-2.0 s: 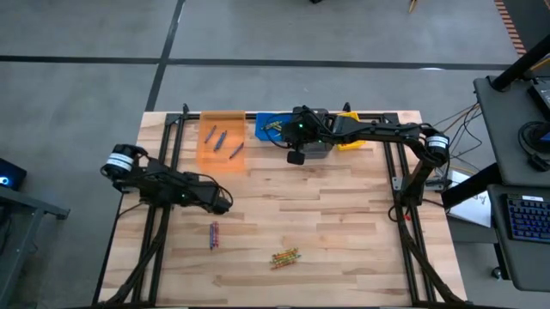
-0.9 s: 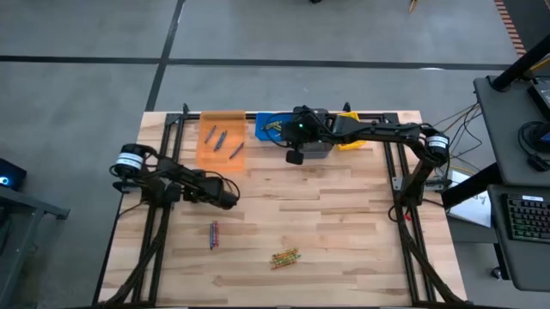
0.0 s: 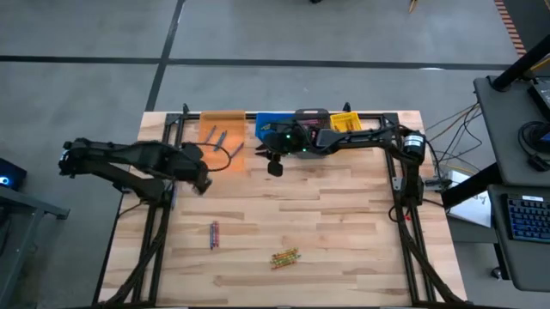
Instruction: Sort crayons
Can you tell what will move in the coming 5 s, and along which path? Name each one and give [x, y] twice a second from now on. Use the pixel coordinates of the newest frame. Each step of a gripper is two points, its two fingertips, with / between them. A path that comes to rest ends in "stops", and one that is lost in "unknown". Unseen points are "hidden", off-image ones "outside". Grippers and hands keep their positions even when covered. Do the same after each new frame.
robot's left gripper: [197, 169]/[197, 169] [188, 195]/[188, 195] [186, 195]/[186, 195] [180, 195]/[180, 195] [176, 196]/[176, 196] [172, 197]/[172, 197] [192, 197]/[192, 197] [176, 198]/[176, 198] [174, 197]/[174, 197] [181, 192]/[181, 192] [176, 191]/[176, 191]
robot's right gripper: [256, 153]/[256, 150] [267, 157]/[267, 154] [275, 161]/[275, 158] stops

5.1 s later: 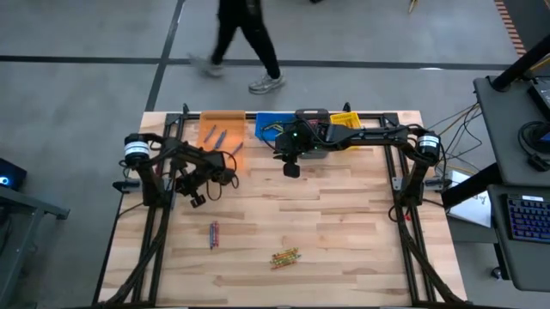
robot's left gripper: [175, 190]/[175, 190] [175, 190]/[175, 190] [185, 193]/[185, 193] [188, 184]/[188, 184] [203, 187]/[203, 187] [180, 187]/[180, 187] [178, 190]/[178, 190] [172, 193]/[172, 193] [179, 192]/[179, 192] [187, 176]/[187, 176] [189, 150]/[189, 150]
robot's right gripper: [274, 157]/[274, 154] [274, 157]/[274, 154] [274, 158]/[274, 154] [273, 157]/[273, 154] [271, 155]/[271, 152] [269, 154]/[269, 150] [267, 152]/[268, 149] [267, 151]/[267, 148] [267, 152]/[267, 148] [263, 151]/[263, 148] [239, 159]/[239, 156]

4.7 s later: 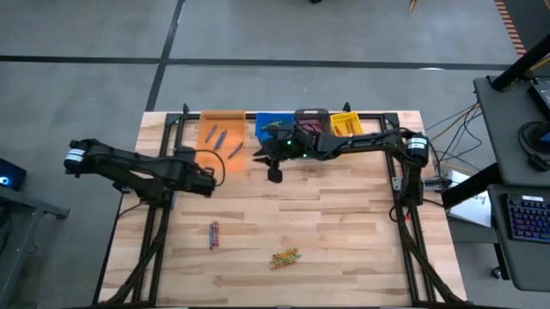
robot's left gripper: [190, 165]/[190, 165] [186, 141]/[186, 141] [179, 128]/[179, 128] [181, 129]/[181, 129] [192, 146]/[192, 146] [191, 181]/[191, 181] [186, 196]/[186, 196] [172, 205]/[172, 205] [174, 200]/[174, 200] [181, 203]/[181, 203] [190, 200]/[190, 200]
robot's right gripper: [254, 158]/[254, 154] [223, 159]/[223, 156] [200, 168]/[200, 165] [192, 184]/[192, 180] [206, 200]/[206, 197] [248, 211]/[248, 208] [276, 219]/[276, 217] [280, 219]/[280, 216] [271, 216]/[271, 213] stops

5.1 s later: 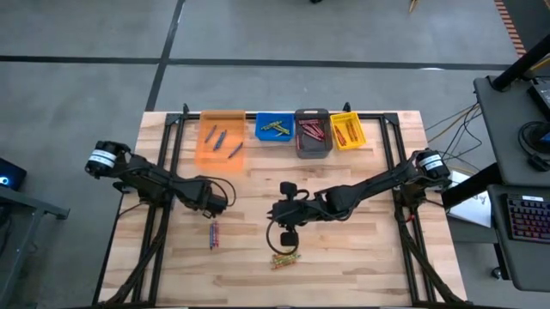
robot's left gripper: [192, 200]/[192, 200] [190, 199]/[190, 199] [192, 184]/[192, 184] [185, 188]/[185, 188] [183, 204]/[183, 204] [171, 213]/[171, 213] [173, 205]/[173, 205] [180, 200]/[180, 200] [189, 194]/[189, 194] [215, 178]/[215, 178] [209, 191]/[209, 191]
robot's right gripper: [268, 217]/[268, 214] [263, 214]/[263, 212] [261, 211]/[262, 208] [260, 210]/[261, 207] [260, 209]/[261, 207] [258, 208]/[258, 205] [255, 205]/[255, 202] [255, 203]/[255, 201] [255, 204]/[255, 201] [258, 204]/[259, 201] [274, 199]/[275, 196]

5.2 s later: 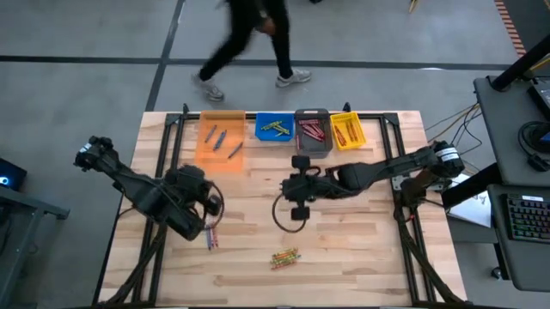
robot's left gripper: [213, 183]/[213, 183] [201, 160]/[201, 160] [208, 209]/[208, 209] [208, 206]/[208, 206] [219, 201]/[219, 201] [207, 197]/[207, 197] [201, 186]/[201, 186] [202, 183]/[208, 184] [202, 181]/[208, 183] [206, 183]/[209, 184] [207, 192]/[207, 192]
robot's right gripper: [281, 188]/[281, 185] [292, 185]/[292, 183] [294, 193]/[294, 191] stops

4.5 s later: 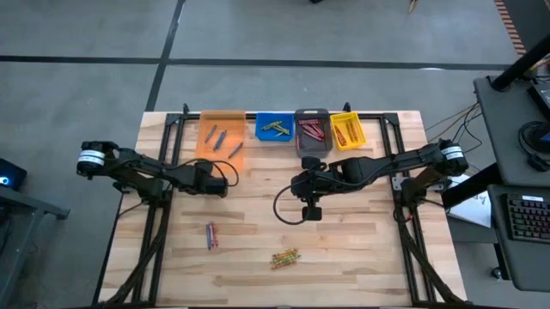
robot's left gripper: [206, 183]/[209, 184] [207, 192]/[207, 192] [222, 182]/[222, 182] [209, 139]/[209, 139] [208, 127]/[208, 127] [209, 131]/[211, 132] [211, 126]/[214, 128] [238, 142]/[240, 146] [237, 178]/[238, 182] [239, 182]/[241, 187] [241, 185]/[243, 189]
robot's right gripper: [295, 193]/[295, 191] [298, 193]/[298, 191] [298, 193]/[298, 191] [298, 193]/[298, 191] [297, 188]/[297, 186] [297, 186]/[297, 184] [297, 186]/[297, 184] [292, 192]/[293, 190] [296, 228]/[297, 226] [297, 241]/[297, 239] [289, 253]/[289, 245]

